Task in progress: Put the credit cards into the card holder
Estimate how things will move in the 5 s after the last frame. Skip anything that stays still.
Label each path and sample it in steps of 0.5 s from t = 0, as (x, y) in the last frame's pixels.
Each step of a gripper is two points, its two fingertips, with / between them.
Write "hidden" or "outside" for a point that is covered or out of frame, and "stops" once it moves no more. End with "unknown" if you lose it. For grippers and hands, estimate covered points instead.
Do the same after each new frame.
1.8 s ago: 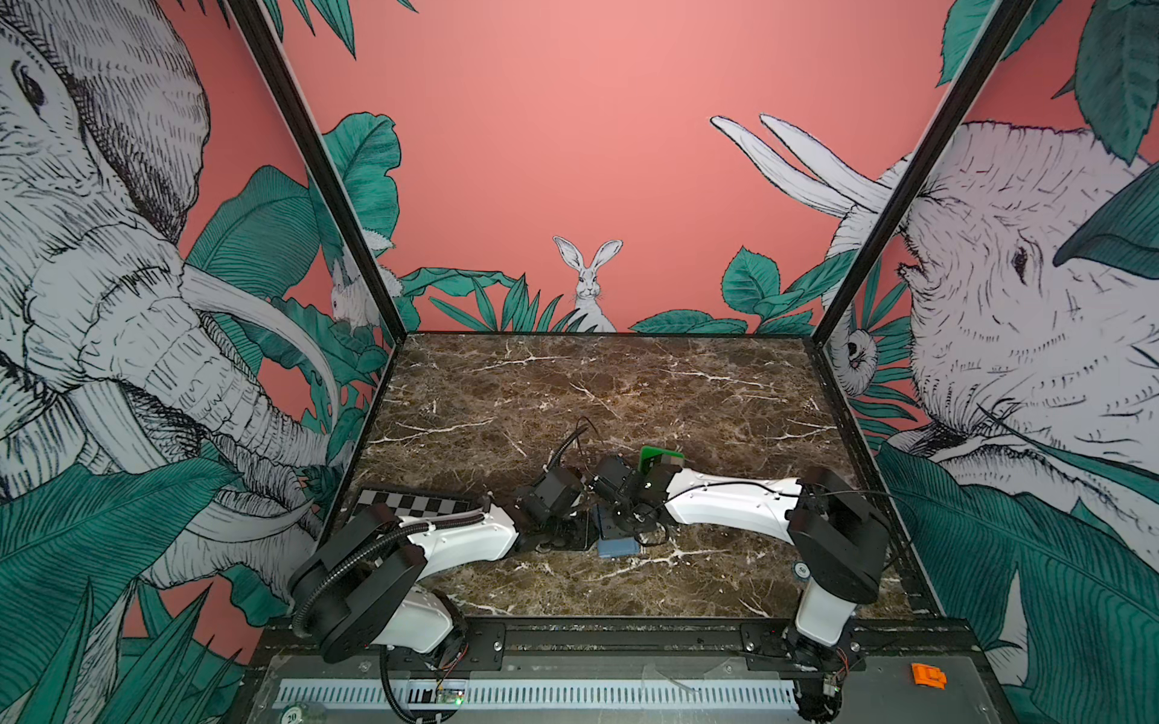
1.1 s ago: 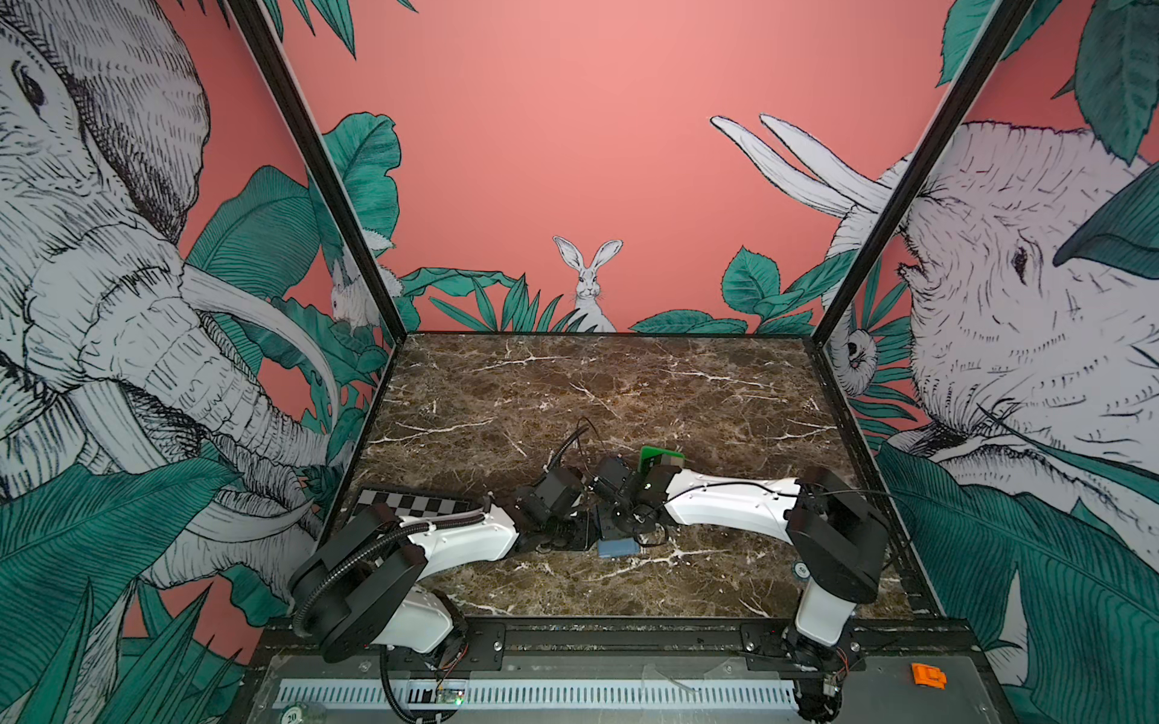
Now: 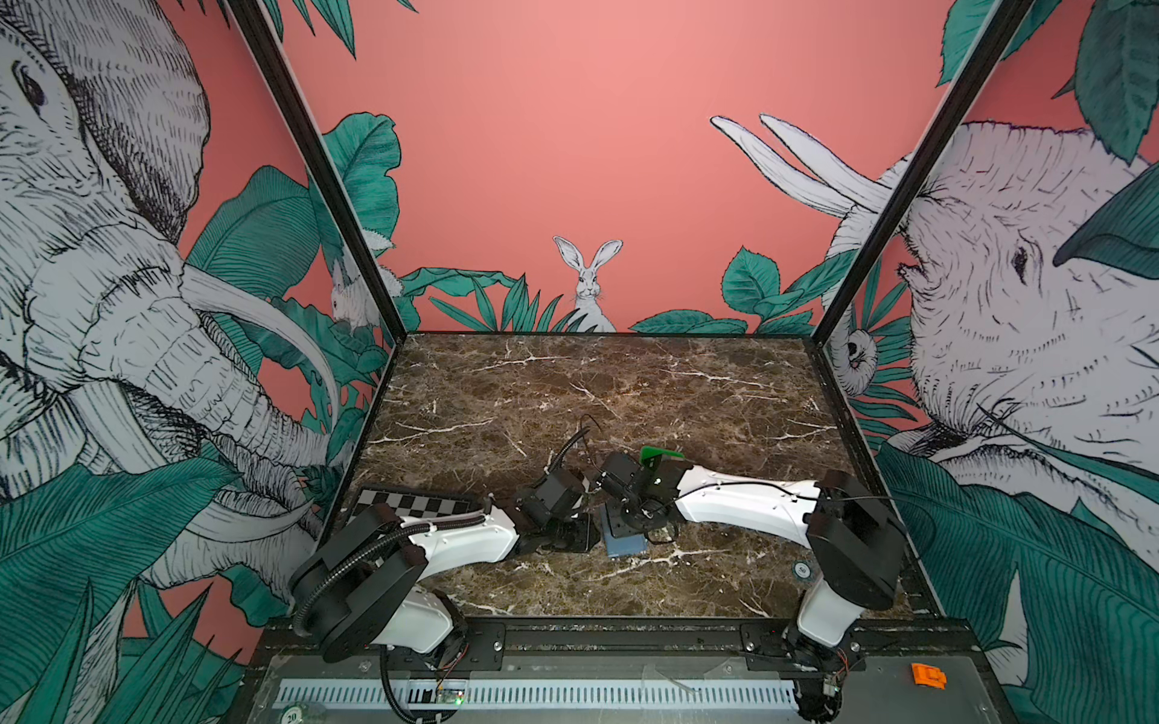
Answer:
left gripper: (599, 541)/(596, 525) (599, 541)/(596, 525) (599, 542)/(596, 526) (599, 543)/(596, 527) (598, 545)/(596, 529) (599, 543)/(596, 527) (605, 537)/(602, 520) (596, 514)/(595, 497) (562, 486)/(561, 467) (529, 470)/(528, 449) (514, 471)/(514, 451)
right gripper: (614, 534)/(610, 518) (617, 533)/(613, 515) (619, 532)/(614, 514) (618, 532)/(612, 514) (618, 532)/(612, 514) (619, 532)/(614, 514) (626, 528)/(618, 509) (645, 523)/(638, 502) (684, 508)/(681, 486) (720, 491)/(720, 469) (744, 486)/(746, 465)

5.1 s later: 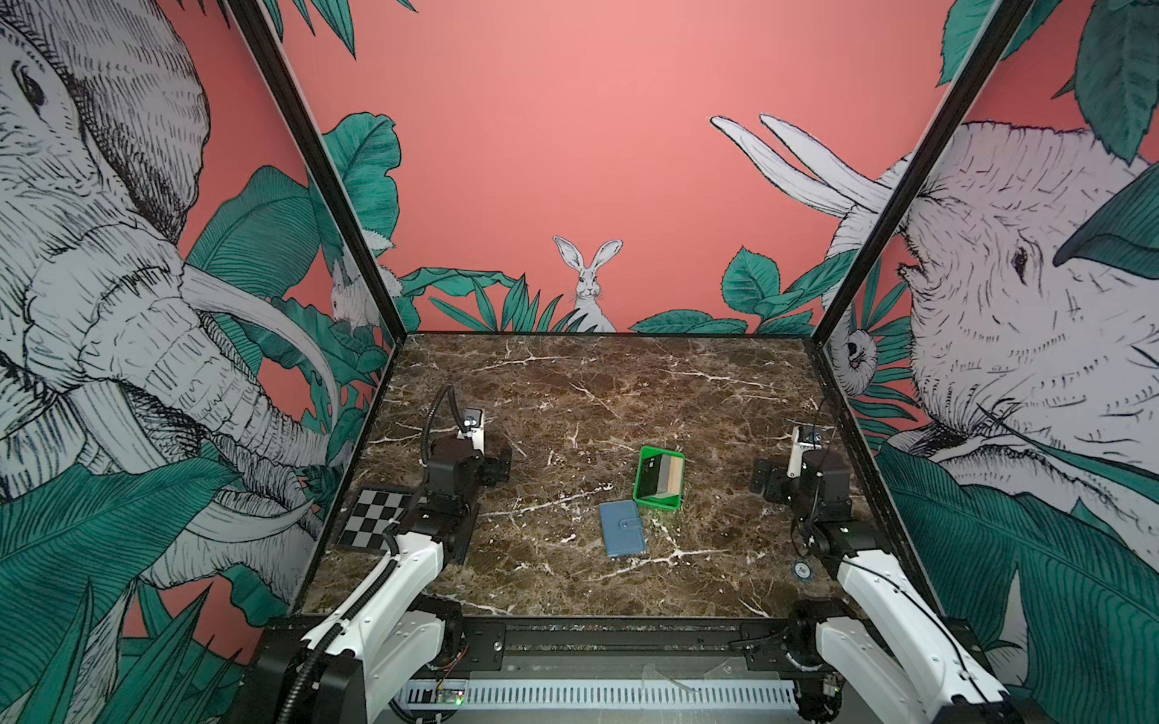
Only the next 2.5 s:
right gripper: (751, 485)/(753, 465) (751, 484)/(753, 465) (751, 471)/(751, 454) (744, 465)/(744, 447) (738, 462)/(737, 443) (735, 462)/(733, 442)

